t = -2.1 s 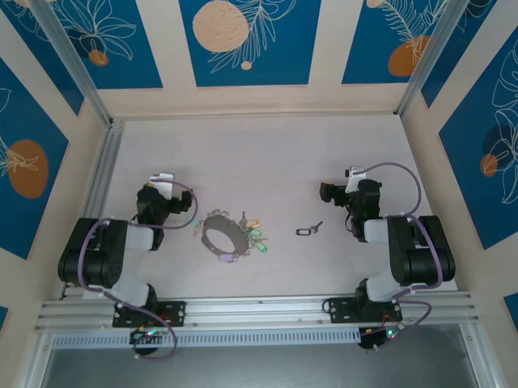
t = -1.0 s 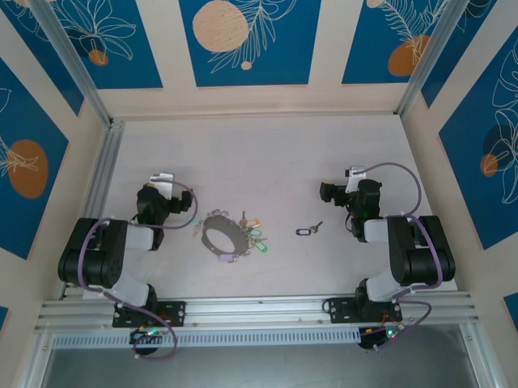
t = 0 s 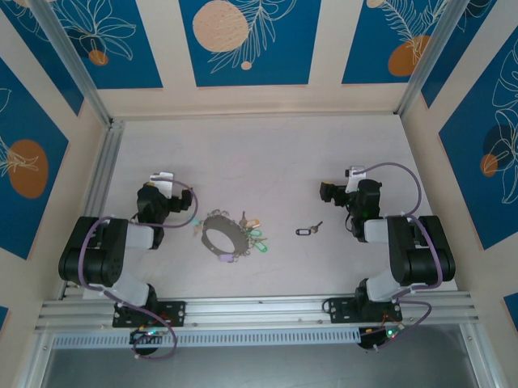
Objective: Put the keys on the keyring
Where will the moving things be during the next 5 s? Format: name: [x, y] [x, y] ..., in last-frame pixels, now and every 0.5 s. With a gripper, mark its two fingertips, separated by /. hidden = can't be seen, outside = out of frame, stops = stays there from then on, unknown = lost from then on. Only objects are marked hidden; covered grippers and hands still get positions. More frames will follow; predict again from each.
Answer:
large metal keyring with tagged keys: [227, 235] [227, 235] [227, 235] [227, 235] [227, 235] [227, 235] [227, 236] [226, 236] [230, 238] [236, 213] [247, 218]
robot's left gripper: [159, 183]/[186, 186] [150, 176]/[179, 177] [175, 177]/[200, 176] [180, 201]/[200, 193] [167, 205]/[187, 194] [164, 207]/[183, 195] [164, 207]/[183, 195] [164, 207]/[183, 195] [166, 204]/[183, 195] [190, 186]/[197, 188] [230, 205]/[231, 211]
robot's right gripper: [326, 182]/[352, 182] [320, 165]/[348, 163] [279, 190]/[301, 181] [239, 219]/[246, 205] [225, 220]/[228, 210] [228, 225]/[229, 219] [228, 224]/[228, 222] [227, 222]/[227, 221] [230, 220]/[230, 220] [234, 203]/[234, 203] [245, 199]/[245, 199]

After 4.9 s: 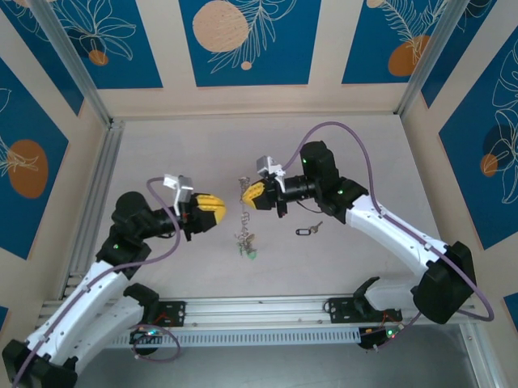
large metal keyring with tagged keys: [246, 217] [252, 220] [248, 217] [252, 221] [250, 220] [250, 221] [251, 221] [249, 225] [247, 228] [244, 232] [241, 236]
robot's left gripper: [224, 203]/[226, 208] [244, 209]/[245, 215] [245, 207]/[247, 214] [248, 209]/[249, 215] [250, 208]/[251, 212] [250, 209]/[250, 209] [248, 211]/[248, 211] [246, 207]/[246, 207] [242, 219]/[242, 219] [243, 222]/[243, 222] [242, 225]/[242, 225]
robot's right gripper: [244, 198]/[244, 198] [250, 202]/[250, 202] [251, 204]/[251, 204] [251, 204]/[251, 204] [250, 204]/[250, 204] [251, 205]/[251, 205] [259, 214]/[258, 208] [258, 223]/[259, 211] [257, 221]/[259, 209] [250, 227]/[251, 219] [247, 227]/[247, 218]

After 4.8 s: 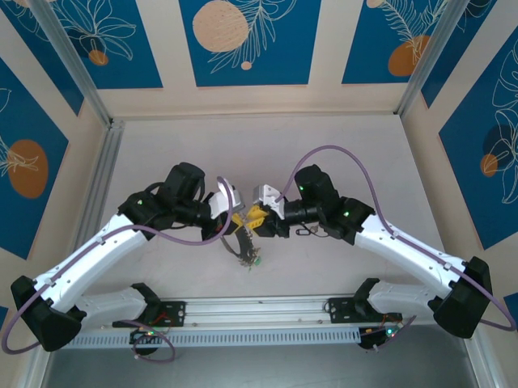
large metal keyring with tagged keys: [242, 235] [240, 237] [243, 238] [245, 238] [252, 237] [256, 240] [256, 234] [255, 231] [255, 228] [251, 227] [246, 228]
robot's left gripper: [242, 225]/[242, 225] [242, 225]/[242, 226] [243, 225]/[243, 226] [243, 226]/[243, 226] [244, 224]/[245, 227] [246, 217]/[248, 229] [249, 219]/[250, 227] [247, 218]/[248, 226] [252, 217]/[253, 224] stops
robot's right gripper: [247, 226]/[248, 218] [246, 229]/[247, 217] [250, 231]/[251, 218] [247, 232]/[248, 221] [249, 225]/[249, 225] [256, 228]/[256, 228] [256, 220]/[256, 220] [256, 219]/[256, 219] [257, 218]/[257, 218] [256, 220]/[256, 220] [254, 222]/[254, 222]

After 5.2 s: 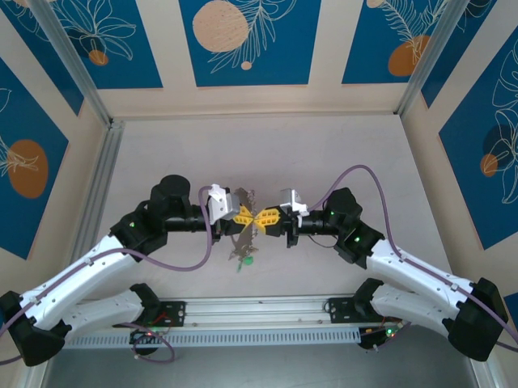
large metal keyring with tagged keys: [244, 228] [244, 230] [249, 233] [259, 231] [265, 229] [267, 230] [269, 231] [267, 234] [263, 240] [259, 244] [253, 243]
robot's left gripper: [253, 217]/[253, 221] [252, 220]/[252, 220] [252, 220]/[252, 220] [244, 210]/[247, 219] [237, 198]/[247, 228] [244, 199]/[252, 226] [253, 212]/[253, 220] [250, 221]/[250, 223] [248, 229]/[248, 231] [243, 231]/[243, 233] [239, 233]/[239, 235]
robot's right gripper: [254, 222]/[254, 222] [253, 222]/[253, 222] [254, 221]/[254, 221] [264, 219]/[264, 219] [268, 220]/[268, 220] [269, 221]/[269, 221] [271, 220]/[271, 220] [274, 217]/[274, 217] [270, 229]/[270, 229] [268, 236]/[268, 236] [266, 235]/[266, 235]

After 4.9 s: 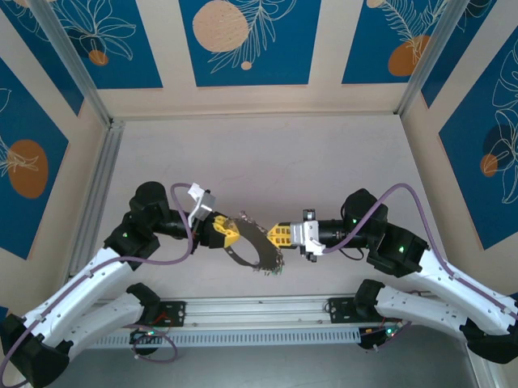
large metal keyring with tagged keys: [254, 243] [247, 242] [245, 244] [245, 246] [244, 248] [244, 250] [245, 252] [245, 255] [245, 255] [244, 247] [245, 247]
robot's right gripper: [267, 236]/[267, 236] [265, 234]/[265, 234] [267, 237]/[267, 237] [267, 243]/[267, 243] [267, 245]/[267, 245] [267, 247]/[267, 247] [267, 248]/[267, 248] [267, 252]/[267, 252] [267, 254]/[267, 254] [264, 243]/[264, 243] [267, 243]/[267, 243]

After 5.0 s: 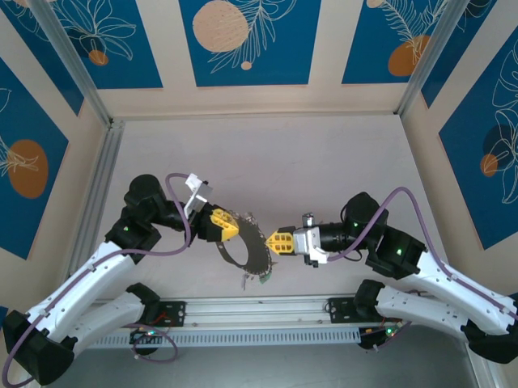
large metal keyring with tagged keys: [245, 247] [247, 250] [255, 248] [257, 240] [257, 238] [257, 237] [258, 235] [258, 232] [255, 231] [247, 227] [244, 230]
robot's left gripper: [238, 226]/[237, 228] [241, 213]/[238, 228] [225, 198]/[229, 216] [243, 208]/[243, 226] [253, 215]/[252, 224] [256, 216]/[256, 225] [258, 221]/[258, 221] [257, 223]/[257, 223] [249, 219]/[249, 219] [244, 218]/[244, 218] [239, 222]/[240, 223]
robot's right gripper: [267, 243]/[267, 243] [263, 247]/[263, 247] [262, 237]/[262, 237] [259, 225]/[259, 225] [259, 223]/[259, 223] [258, 223]/[258, 223] [259, 219]/[259, 219] [271, 223]/[276, 204] [302, 201]/[317, 197] [311, 217]/[328, 220] [310, 224]/[325, 227]

